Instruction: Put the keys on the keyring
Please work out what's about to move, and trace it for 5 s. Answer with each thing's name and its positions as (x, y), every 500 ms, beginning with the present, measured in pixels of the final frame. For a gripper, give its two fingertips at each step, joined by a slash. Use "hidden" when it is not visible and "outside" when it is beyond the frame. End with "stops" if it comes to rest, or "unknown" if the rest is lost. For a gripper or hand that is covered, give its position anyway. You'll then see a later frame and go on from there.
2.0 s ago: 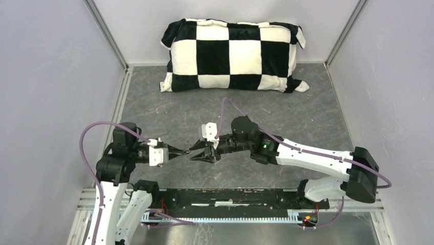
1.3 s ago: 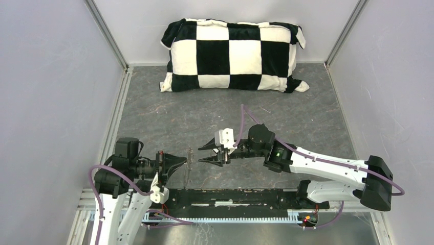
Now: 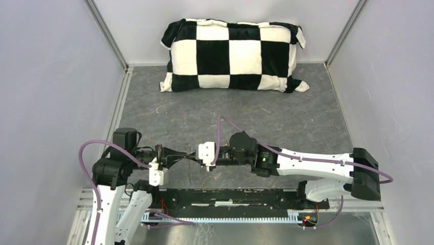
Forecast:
large metal keyring: (191, 166) (192, 160) (195, 158) (196, 162) (195, 166) stops
robot's right gripper: (185, 157)/(185, 157) (189, 151)/(189, 151) (196, 150)/(196, 150) (194, 152)/(194, 152) stops

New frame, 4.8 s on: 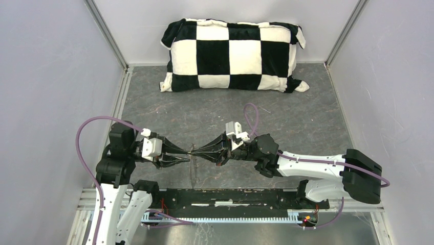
large metal keyring: (193, 166) (194, 164) (194, 164) (194, 165) (194, 166) (194, 166) (193, 164) (195, 157) stops
robot's left gripper: (191, 153)/(191, 159) (191, 156)/(191, 156) (191, 155)/(191, 156) (191, 155)/(191, 156) (191, 155)/(191, 157) (191, 156)/(191, 156) (191, 154)/(191, 154) (192, 147)/(192, 147) stops
robot's right gripper: (191, 152)/(191, 152) (190, 152)/(190, 152) (190, 153)/(190, 153) (191, 153)/(191, 153) (190, 153)/(190, 153) (190, 154)/(190, 154) (199, 154)/(201, 139) (223, 145)/(235, 133) (220, 153)/(227, 145) (209, 148)/(216, 143) (209, 143)/(214, 140)

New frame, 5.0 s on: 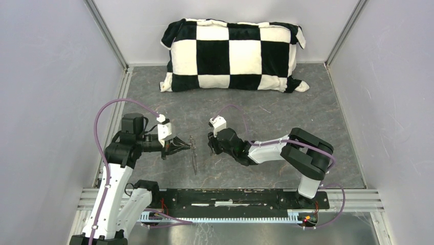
key with black tag: hidden hidden hidden (214, 152) (210, 159) (219, 164) (224, 167) (230, 166) stops
robot's right gripper: (209, 143)/(213, 140) (210, 145)/(214, 142) (212, 143)/(212, 143) (212, 144)/(212, 144) (204, 154)/(204, 154) (214, 161)/(214, 161) (217, 165)/(217, 164) (218, 162)/(222, 153) (233, 170)/(238, 160) (230, 171)/(232, 160) (231, 173)/(232, 164)

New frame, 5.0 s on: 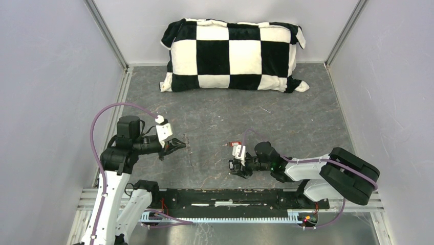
key with black tag: (231, 166) (231, 166) (232, 166) (231, 167) (231, 167) (230, 166) (228, 165) (222, 163) (204, 158) (191, 152) (191, 149)
robot's right gripper: (231, 173)/(232, 164) (230, 170)/(231, 166) (230, 170)/(231, 167) (229, 171)/(230, 164) (227, 167)/(228, 162) (228, 167)/(228, 165) (228, 166)/(228, 166) (219, 161)/(219, 161) (210, 161)/(210, 161) (191, 144)/(191, 144) (189, 147)/(189, 147)

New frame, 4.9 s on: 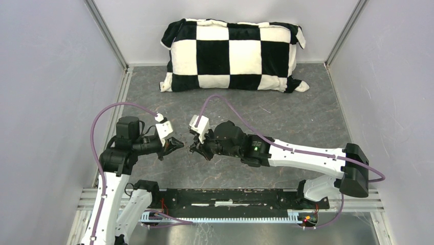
robot's right gripper: (190, 147)/(190, 147) (183, 146)/(183, 146) (182, 145)/(182, 145) (185, 143)/(185, 143) (185, 143)/(185, 143) (184, 144)/(184, 144) (182, 145)/(182, 145) (181, 144)/(181, 144) (184, 142)/(184, 142) (187, 140)/(187, 140) (190, 139)/(190, 139)

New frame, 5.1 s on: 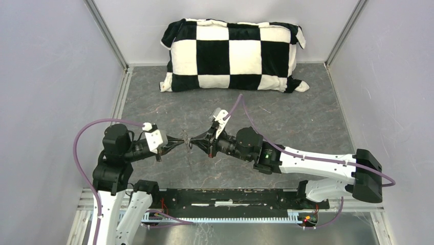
robot's left gripper: (184, 140)/(184, 140) (188, 134)/(188, 134) (190, 138)/(190, 138) (190, 141)/(190, 141) (190, 141)/(190, 141) (190, 142)/(190, 144) (188, 139)/(189, 148) (188, 136)/(189, 149) (188, 141)/(189, 143) stops
robot's right gripper: (191, 138)/(191, 138) (195, 134)/(195, 134) (198, 143)/(206, 126) (195, 147)/(196, 128) (191, 146)/(191, 137) (191, 139)/(191, 139) (193, 138)/(193, 138) (189, 141)/(189, 141) stops

